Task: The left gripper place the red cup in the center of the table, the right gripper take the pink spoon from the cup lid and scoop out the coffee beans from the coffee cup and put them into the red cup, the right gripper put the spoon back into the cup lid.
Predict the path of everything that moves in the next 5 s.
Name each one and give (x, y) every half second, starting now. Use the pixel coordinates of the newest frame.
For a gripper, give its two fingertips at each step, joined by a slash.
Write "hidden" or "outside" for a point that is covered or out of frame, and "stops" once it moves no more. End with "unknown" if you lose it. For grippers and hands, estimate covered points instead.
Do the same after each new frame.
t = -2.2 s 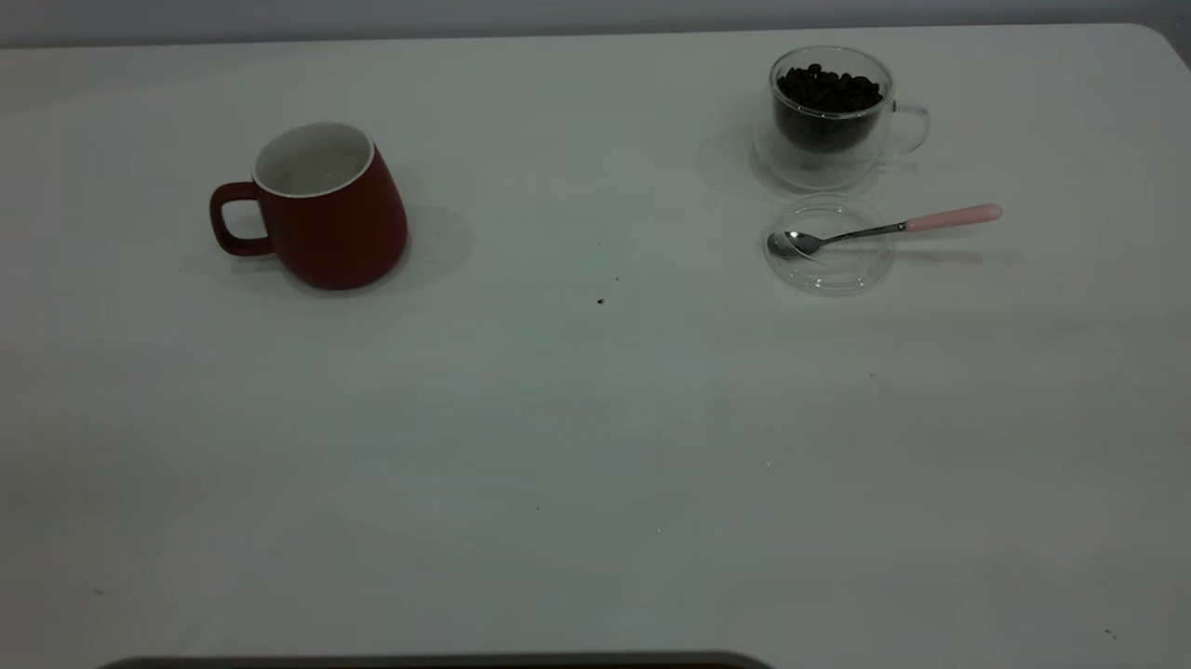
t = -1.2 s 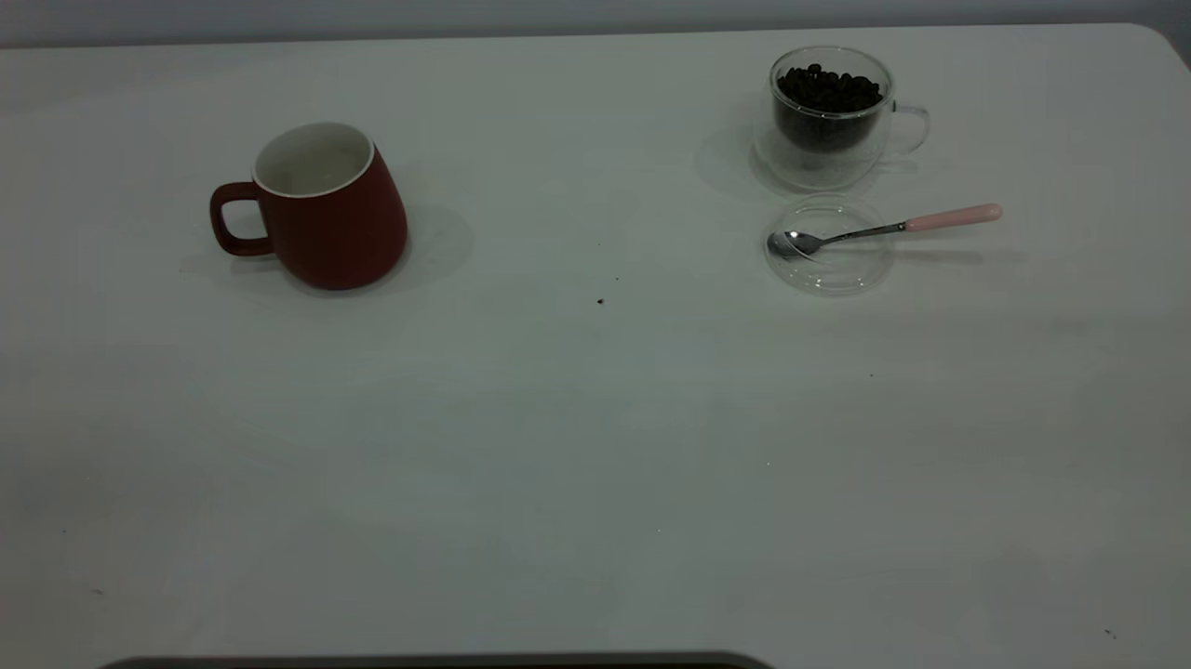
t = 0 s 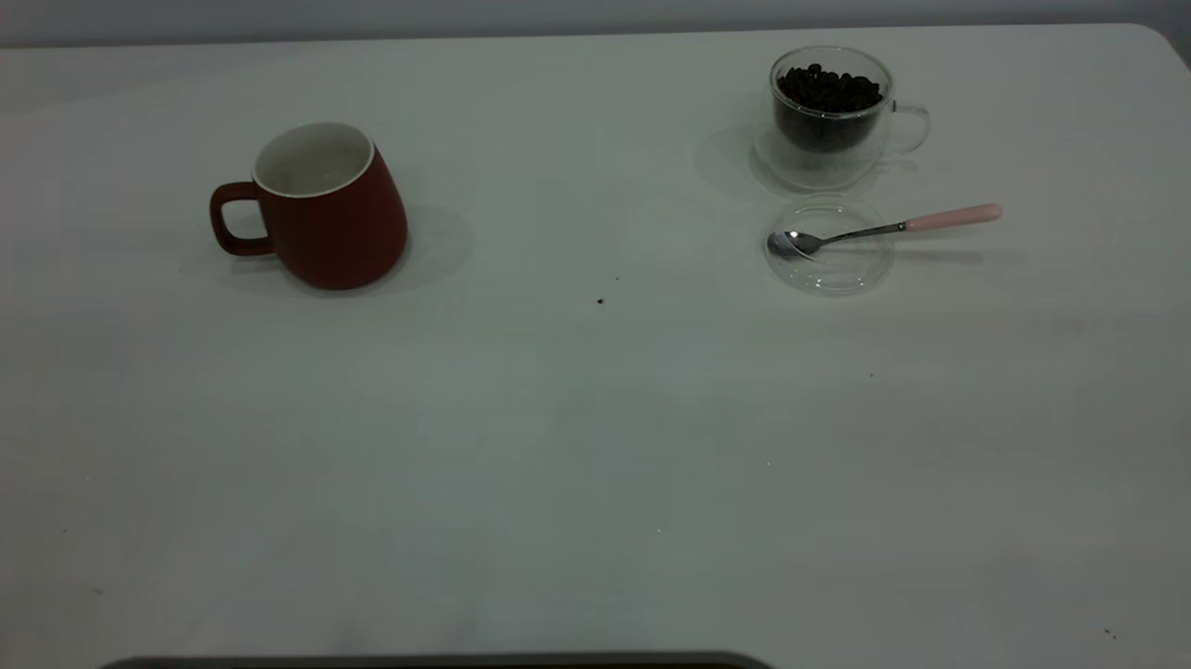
red cup: (322, 206) (322, 206) (322, 206) (322, 206) (323, 206) (346, 204) (465, 210) (487, 206) (508, 203) stops
robot's left gripper: outside outside outside/(59, 70) (138, 124)/(174, 181) (191, 172)/(211, 232) (264, 178)/(276, 242) (409, 190)/(412, 259) (418, 161)/(424, 229) outside outside outside

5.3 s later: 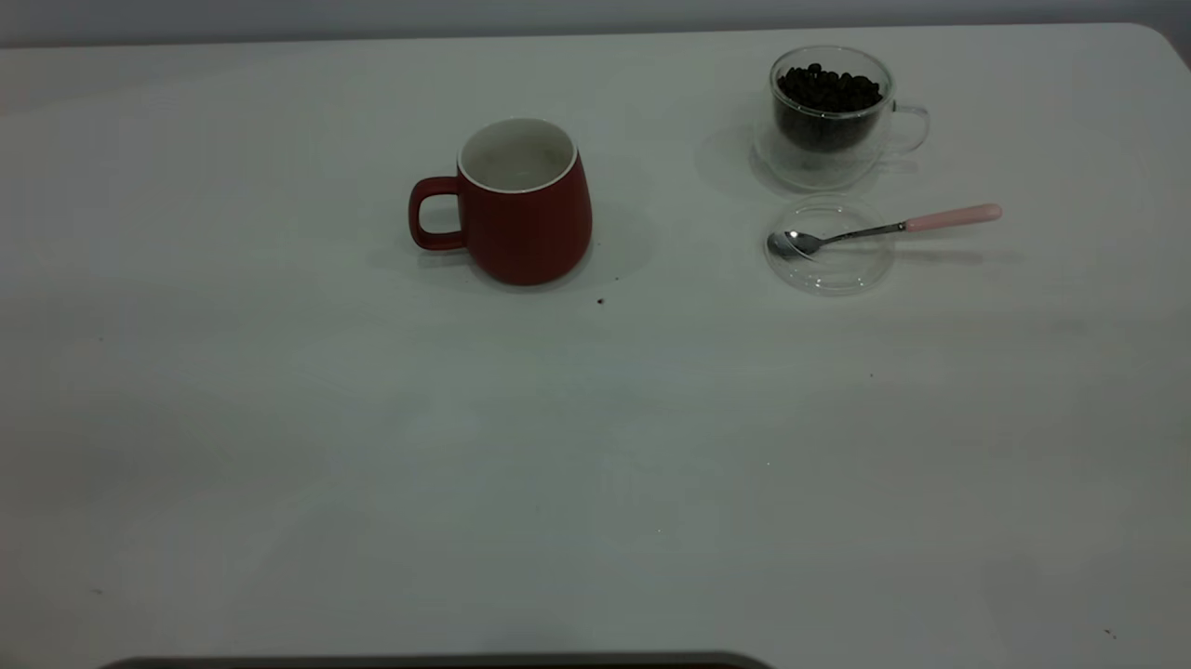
robot's right gripper: outside outside outside outside outside outside (1114, 77)/outside (1138, 114)/(1189, 146) (1040, 190)/(1070, 225) (1009, 188)/(1029, 228) (961, 198)/(981, 237)

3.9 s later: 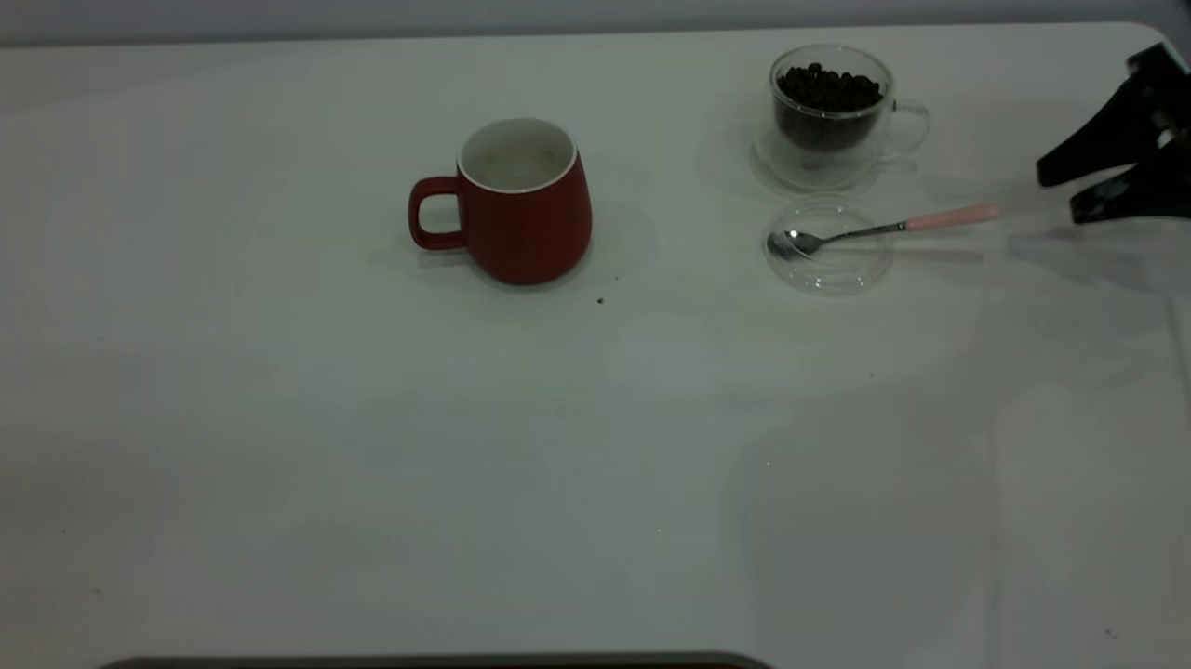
pink-handled spoon: (888, 229) (888, 229) (888, 229) (895, 225) (913, 215) (918, 189) (906, 141) (894, 93) (900, 74) (917, 69) (964, 38)
spoonful of coffee beans: (815, 93) (815, 93) (815, 93) (815, 93) (815, 93) (815, 93) (815, 93) (815, 93) (817, 92) (821, 89) (864, 49)
robot's right gripper: (1051, 180)/(1083, 216) (1011, 187)/(1031, 227) (969, 193)/(990, 232) (927, 217)/(947, 257) (931, 220)/(940, 239) (1040, 157)/(1043, 164) outside (943, 47)/(948, 54) (935, 87)/(939, 94) (969, 67)/(972, 77) (1013, 43)/(1015, 54)

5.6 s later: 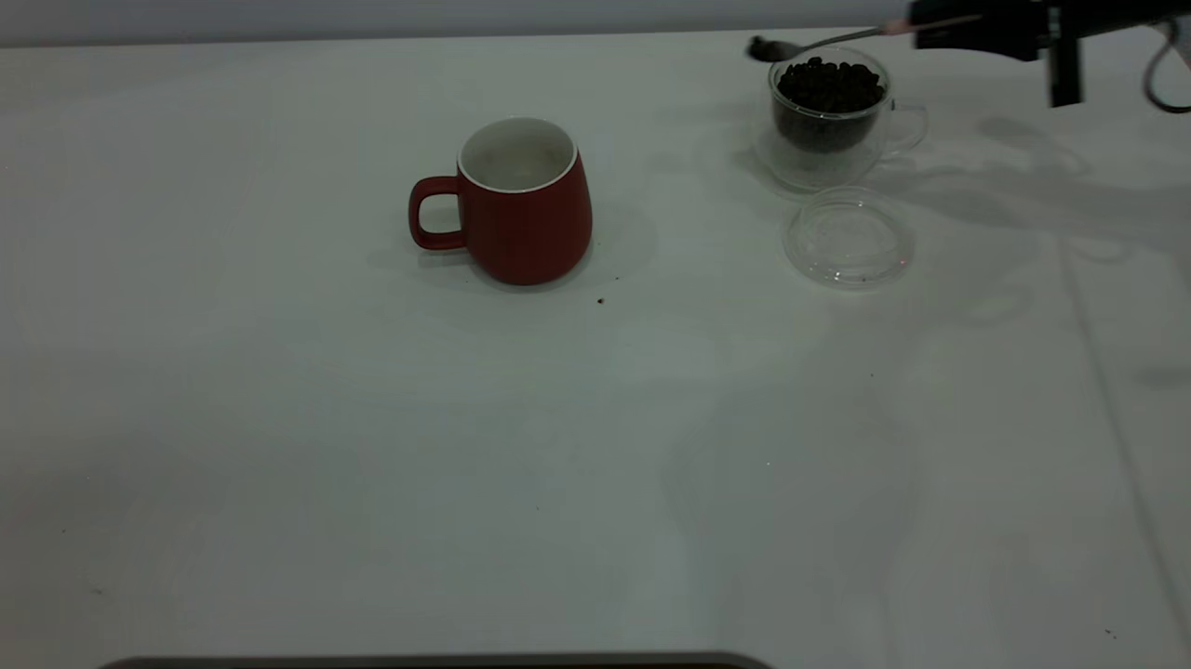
pink-handled spoon: (862, 33) (753, 36) (651, 59) (606, 70) hidden hidden hidden hidden (947, 207) (924, 214) (904, 225)
spoonful of coffee beans: (765, 48) (655, 55) (551, 85) (512, 128) hidden hidden hidden hidden hidden hidden hidden
robot's right gripper: (929, 31)/(931, 43) (815, 25)/(818, 37) (705, 39)/(709, 51) (649, 63)/(654, 71) outside outside (1073, 120)/(1078, 128) (1017, 174)/(1020, 182) (1001, 204)/(1005, 212) (966, 211)/(971, 219) (954, 225)/(962, 237)

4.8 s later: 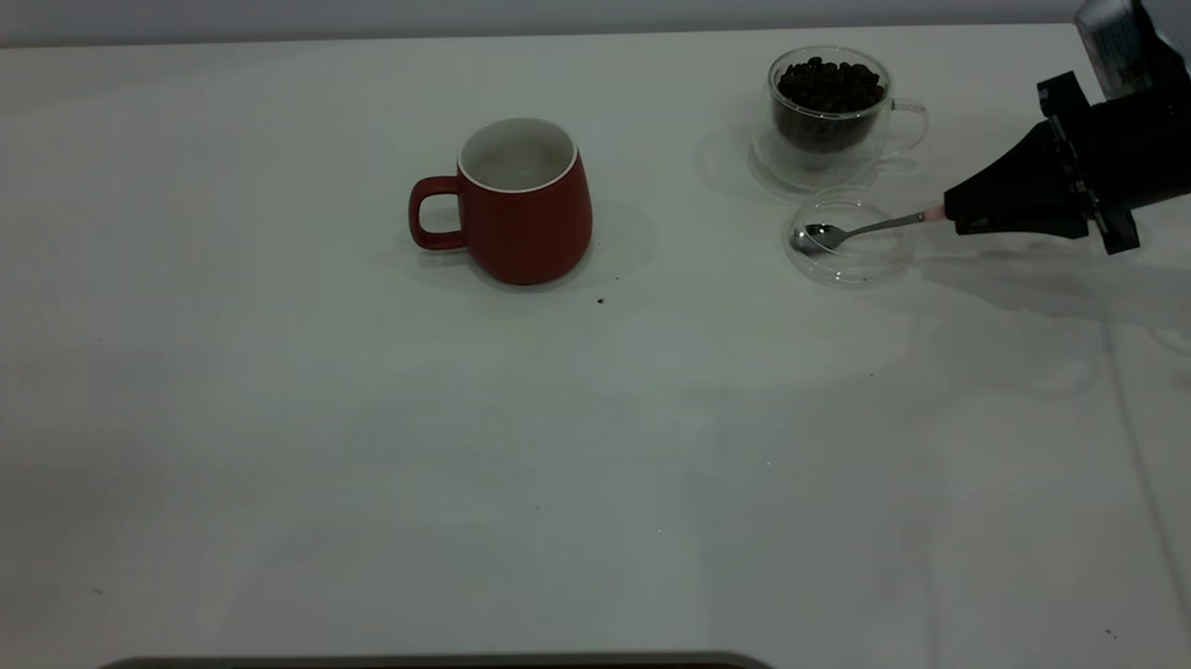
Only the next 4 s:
robot's right gripper: (955, 221)/(960, 229) (947, 218)/(971, 253) (962, 176)/(999, 210) (911, 25)/(932, 72) outside outside outside outside outside

